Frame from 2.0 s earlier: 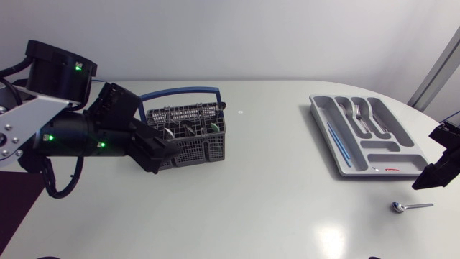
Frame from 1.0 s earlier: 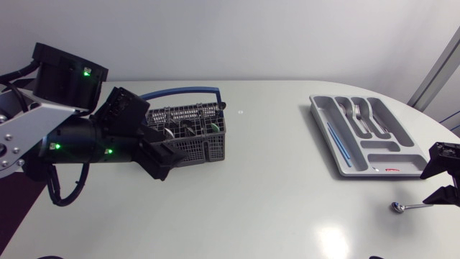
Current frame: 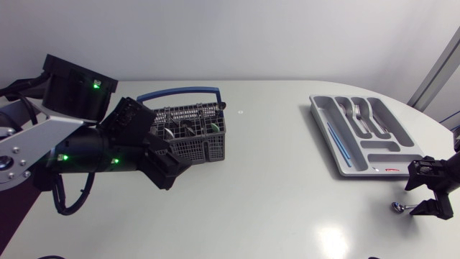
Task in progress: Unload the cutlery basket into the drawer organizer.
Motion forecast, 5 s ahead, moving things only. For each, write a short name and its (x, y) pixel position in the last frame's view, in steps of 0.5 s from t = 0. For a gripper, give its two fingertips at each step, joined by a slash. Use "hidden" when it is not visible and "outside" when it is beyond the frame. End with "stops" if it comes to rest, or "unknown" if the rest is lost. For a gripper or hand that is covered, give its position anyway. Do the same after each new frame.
small metal teaspoon: (409, 207) (409, 206) (412, 195) (413, 181) (404, 175) (395, 170) (392, 168) stops
robot's left gripper: (168, 150)/(192, 171) (170, 150)/(194, 171) (170, 151)/(194, 171) (170, 151)/(194, 171) (168, 150)/(193, 170) (168, 150)/(192, 170) (159, 142)/(185, 162) (151, 138)/(178, 157) (156, 132)/(182, 150) (179, 116)/(202, 134) (197, 104)/(220, 123)
robot's right gripper: (411, 218)/(405, 192) (410, 211)/(408, 204) (408, 209)/(407, 208) (415, 174)/(414, 173) (399, 161)/(399, 160) (401, 173)/(396, 153) (390, 155)/(390, 128) (326, 139)/(331, 112) (279, 130)/(287, 104) (270, 148)/(276, 122) (268, 156)/(274, 130)

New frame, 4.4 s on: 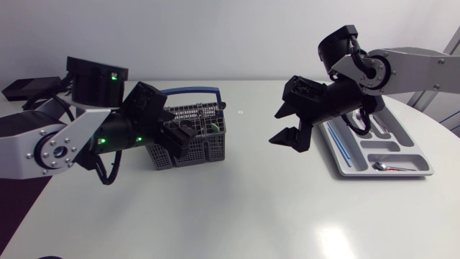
blue-handled metal spoon: (221, 114) (221, 114) (221, 114) (221, 114) (221, 114) (221, 114) (221, 114) (221, 113) (221, 112) (222, 104) (223, 92)
robot's left gripper: (175, 120)/(199, 138) (196, 105)/(218, 124) (205, 104)/(226, 121) (211, 104)/(225, 116) (213, 104)/(223, 112) (216, 107)/(222, 113) (217, 105)/(222, 109) (220, 107)/(221, 108) (221, 107)/(221, 107) (221, 95)/(221, 95) (223, 81)/(223, 81)
robot's right gripper: (269, 145)/(276, 119) (268, 155)/(274, 128) (266, 155)/(273, 128) (265, 156)/(271, 130) (265, 159)/(271, 132) (265, 157)/(271, 131) (265, 159)/(271, 133) (264, 160)/(270, 133) (263, 161)/(269, 134) (262, 165)/(267, 138) (261, 166)/(266, 139)

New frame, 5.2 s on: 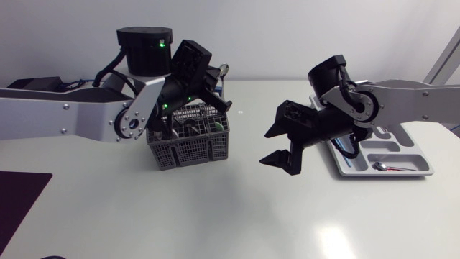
blue-handled metal spoon: (223, 86) (234, 99) (246, 111) (249, 114) (251, 112) (259, 114) (296, 132) (339, 147) (386, 159) (392, 163) (393, 166)
robot's left gripper: (221, 75)/(221, 75) (224, 96)/(224, 96) (236, 98)/(236, 98) (238, 100)/(239, 100) (239, 99)/(239, 99) (232, 79)/(243, 77) (203, 55)/(222, 51) (206, 68)/(226, 75) (211, 83)/(230, 93) (217, 97)/(234, 115) (213, 98)/(225, 126)
robot's right gripper: (259, 165)/(265, 138) (256, 143)/(270, 120) (243, 129)/(261, 109) (245, 119)/(255, 110) (244, 110)/(246, 109) (246, 113)/(246, 113) (276, 133)/(276, 133) (330, 158)/(330, 157) (377, 163)/(376, 163) (390, 167)/(389, 166) (393, 174)/(390, 162)

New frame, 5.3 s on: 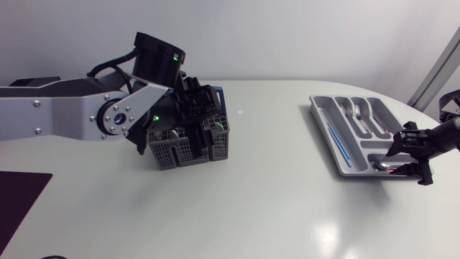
green plastic spoon: (219, 132) (219, 132) (219, 132) (219, 132) (219, 132) (219, 131) (219, 127) (219, 122) (219, 110) (219, 95) (233, 95)
robot's left gripper: (211, 105)/(218, 135) (216, 110)/(215, 140) (218, 108)/(211, 135) (221, 112)/(214, 133) (221, 122)/(218, 130) (219, 124)/(218, 127) (218, 123)/(217, 124) (218, 115)/(218, 116) (217, 105)/(216, 106) (212, 83)/(212, 83) (224, 83)/(224, 83)
robot's right gripper: (389, 177)/(385, 158) (364, 177)/(361, 153) (339, 183)/(335, 157) (327, 187)/(323, 160) (321, 188)/(316, 161) (321, 190)/(316, 163) (320, 193)/(315, 165) (320, 193)/(315, 165) (320, 193)/(315, 164) (322, 190)/(318, 160) (312, 179)/(315, 148)

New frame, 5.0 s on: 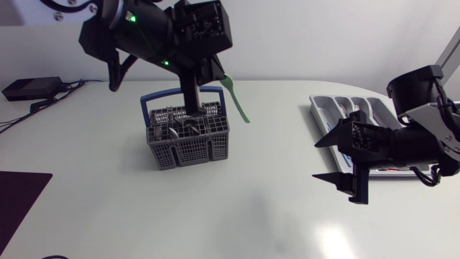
green plastic spoon: (233, 95) (263, 113) (280, 126) (278, 131) (276, 135) (276, 137) (284, 147) (332, 151) (375, 155) (393, 161) (394, 166)
robot's left gripper: (224, 83)/(224, 83) (245, 96)/(246, 96) (256, 124)/(257, 125) (258, 130)/(259, 130) (257, 132)/(258, 132) (255, 131)/(265, 133) (231, 102)/(258, 105) (178, 106)/(202, 116) (152, 115)/(174, 126) (145, 124)/(167, 136) (140, 131)/(162, 145)
robot's right gripper: (312, 179)/(315, 148) (290, 159)/(301, 129) (275, 146)/(292, 114) (268, 141)/(279, 120) (269, 136)/(272, 129) (269, 138)/(270, 136) (274, 149)/(275, 147) (319, 153)/(320, 151) (367, 157)/(367, 155) (386, 167)/(385, 166) (387, 168)/(386, 163)

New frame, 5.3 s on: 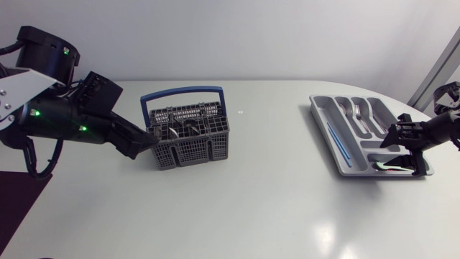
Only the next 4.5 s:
robot's left gripper: (138, 134)/(159, 149) (139, 137)/(160, 153) (134, 137)/(154, 153) (129, 138)/(148, 156) (128, 137)/(146, 156) (126, 137)/(144, 156) (121, 135)/(140, 154) stops
robot's right gripper: (383, 168)/(379, 150) (336, 149)/(336, 124) (267, 153)/(272, 125) (216, 145)/(228, 117) (195, 129)/(215, 106) (190, 129)/(213, 106) (185, 138)/(205, 115) (185, 141)/(202, 118) (189, 136)/(200, 120) (195, 136)/(203, 124)

